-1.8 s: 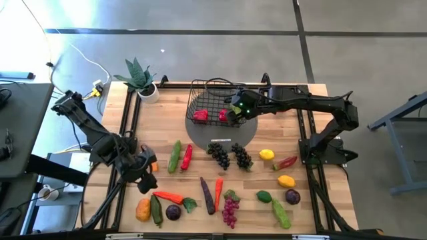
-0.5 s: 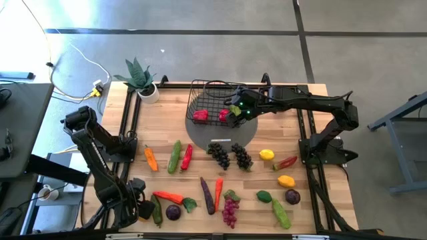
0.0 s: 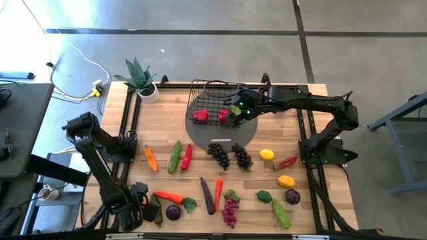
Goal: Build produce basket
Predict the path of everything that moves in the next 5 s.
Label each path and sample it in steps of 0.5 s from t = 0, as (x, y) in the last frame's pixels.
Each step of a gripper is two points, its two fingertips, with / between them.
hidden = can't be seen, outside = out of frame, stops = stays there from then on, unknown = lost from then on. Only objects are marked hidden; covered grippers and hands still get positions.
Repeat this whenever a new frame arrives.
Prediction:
orange potato: (143, 209) (143, 209) (143, 205) (150, 184) (160, 154) (171, 128) (185, 109) (197, 96) (202, 93) (204, 94) (206, 96)
robot's left gripper: (136, 207)/(148, 212) (136, 209)/(148, 213) (138, 207)/(147, 211) (148, 185)/(156, 188) (161, 151)/(168, 156) (167, 126)/(175, 133) (186, 106)/(192, 114) (194, 92)/(201, 100) (200, 93)/(207, 100) (198, 90)/(205, 96) (198, 88)/(207, 95)

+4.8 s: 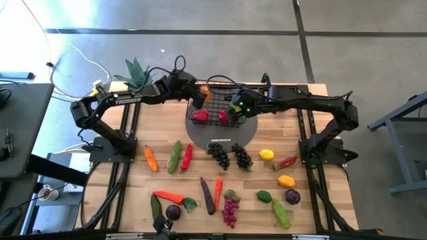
orange potato: (205, 95) (208, 99) (211, 104) (214, 108) stops
yellow lemon: (266, 155) (266, 155) (266, 155) (266, 155) (266, 155) (266, 155) (266, 155) hidden hidden hidden (230, 95)
robot's left gripper: (199, 88)/(207, 95) (200, 89)/(208, 96) (198, 90)/(204, 99) (192, 99)/(197, 108) (192, 99)/(197, 109) (190, 99)/(196, 109) (189, 100)/(195, 110) (189, 100)/(195, 110) (189, 100)/(195, 110) (187, 103)/(193, 113) (185, 104)/(192, 114)
robot's right gripper: (229, 115)/(243, 108) (234, 116)/(249, 110) (244, 137)/(257, 126) (256, 147)/(267, 133) (264, 160)/(272, 145) (266, 162)/(272, 148) (265, 162)/(271, 150) (265, 161)/(268, 156) (250, 155)/(254, 150) (231, 129)/(235, 123) (227, 101)/(231, 97)

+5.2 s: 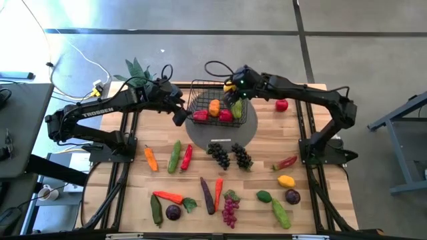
yellow lemon: (230, 87) hidden (220, 99) stops
robot's left gripper: (185, 102)/(192, 112) (184, 102)/(191, 112) (180, 107)/(188, 116) (170, 127)/(176, 138) (171, 145)/(173, 158) (174, 166)/(171, 181) (176, 189)/(169, 206) (177, 201)/(170, 218) (177, 203)/(171, 219) (177, 206)/(170, 222) (178, 206)/(172, 222)
robot's right gripper: (226, 93)/(231, 89) (222, 98)/(229, 92) (222, 98)/(230, 91) (224, 104)/(231, 97) (222, 118)/(230, 111) (220, 130)/(227, 123) (219, 137)/(227, 130) stops

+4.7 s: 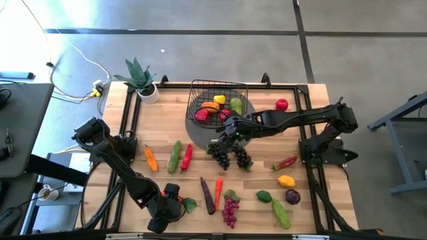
robot's left gripper: (178, 206)/(171, 221) (178, 207)/(172, 223) (176, 211)/(171, 223) (180, 206)/(176, 218) (194, 170)/(192, 183) (199, 136)/(200, 148) (199, 107)/(201, 118) (200, 89)/(205, 101) (200, 84)/(205, 96) (201, 88)/(206, 99) (203, 91)/(208, 102)
robot's right gripper: (220, 138)/(228, 130) (221, 138)/(228, 130) (221, 138)/(229, 130) (221, 137)/(229, 129) (223, 130)/(232, 123) (226, 120)/(235, 114) (229, 109)/(239, 105) (231, 104)/(241, 100) (235, 97)/(245, 94) (240, 93)/(250, 90) (246, 89)/(256, 87)

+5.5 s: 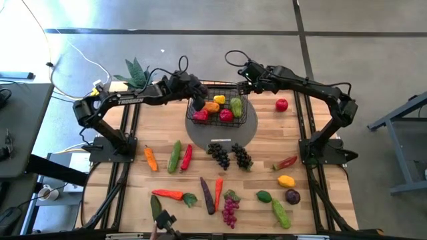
robot's left gripper: (201, 84)/(207, 94) (200, 87)/(207, 96) (198, 87)/(205, 96) (198, 88)/(205, 97) (198, 87)/(207, 98) (195, 80)/(205, 92) (187, 81)/(197, 95) (184, 86)/(194, 99) (183, 84)/(193, 98) (181, 82)/(192, 96) (180, 81)/(192, 95)
robot's right gripper: (246, 88)/(257, 87) (246, 88)/(257, 87) (246, 88)/(257, 87) (246, 88)/(256, 87) (246, 88)/(256, 87) (246, 88)/(256, 87) (244, 86)/(254, 84) (247, 81)/(258, 79) (263, 81)/(273, 77) (276, 85)/(287, 83) (278, 95)/(288, 93)

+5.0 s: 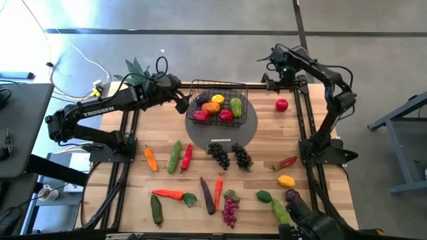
red apple: (282, 105) (282, 105) (282, 105) (282, 105) (282, 105) (282, 107) (282, 108) (282, 108) (282, 108) hidden (236, 105)
robot's right gripper: (278, 95)/(288, 93) (277, 97)/(287, 95) (277, 100)/(287, 98) (279, 100)/(289, 99) (278, 98)/(288, 96) (278, 100)/(289, 97) (276, 110)/(289, 108) (277, 113)/(289, 110) (276, 107)/(284, 105) (255, 90)/(263, 89) (234, 106)/(242, 104)

